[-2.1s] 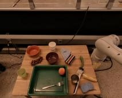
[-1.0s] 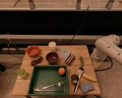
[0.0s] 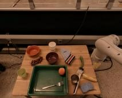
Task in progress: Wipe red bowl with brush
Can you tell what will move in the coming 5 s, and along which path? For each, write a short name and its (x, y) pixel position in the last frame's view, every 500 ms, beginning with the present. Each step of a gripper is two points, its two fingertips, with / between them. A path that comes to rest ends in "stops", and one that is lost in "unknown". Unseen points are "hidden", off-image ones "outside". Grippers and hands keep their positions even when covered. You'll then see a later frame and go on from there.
white dish brush: (79, 80) (79, 80) (79, 80) (79, 80) (79, 80) (79, 80) (79, 80) (79, 79) (77, 78) (78, 77) (79, 76)
metal measuring cup: (75, 80) (75, 80) (75, 80) (75, 80) (75, 80) (75, 80) (75, 80) (74, 80) (72, 77) stops
robot's right gripper: (94, 69)/(91, 58) (94, 71)/(90, 60) (91, 77)/(86, 67) (86, 81)/(80, 71) (84, 83)/(77, 73) (82, 83)/(75, 74) (82, 84)/(74, 75) (80, 82)/(76, 78) (78, 79)/(78, 78) (78, 75)/(78, 75) (79, 73)/(78, 73)

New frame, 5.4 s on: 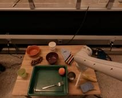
white dish brush: (80, 74) (80, 74) (80, 73) (74, 71) (67, 69) (59, 67) (51, 64) (47, 63) (46, 63) (42, 58) (38, 53)
robot's right gripper: (81, 72)/(80, 72) (81, 70)/(80, 70) (81, 70)/(80, 70) (81, 70)/(80, 70) (70, 67)/(70, 67) (59, 64)/(58, 64) (51, 61)/(50, 61) (47, 60)/(46, 61) (47, 61)/(46, 61) (43, 57)/(43, 57) (38, 52)/(38, 52)

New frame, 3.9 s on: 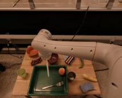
white dish brush: (47, 63) (43, 59) (39, 54) (34, 50) (34, 49) (34, 48) (35, 47) (36, 45) (36, 44) (36, 43) (37, 44)
robot's right gripper: (47, 61)/(46, 61) (45, 58)/(44, 58) (39, 52)/(38, 52) (34, 48)/(34, 49) (35, 47)/(34, 47) (35, 46)/(35, 46) (35, 46)/(34, 46) (37, 45)/(37, 45) (38, 42)/(37, 42) (38, 42)/(37, 41) (34, 42)/(34, 42)

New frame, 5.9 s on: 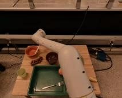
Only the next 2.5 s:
white dish brush: (39, 46) (38, 45) (36, 44) (33, 45) (35, 47) (39, 47)
robot's right gripper: (40, 46)/(40, 45) (42, 43)/(42, 43) (38, 42)/(37, 42) (35, 44)/(34, 44) (36, 46)/(35, 46) (42, 46)/(41, 45)

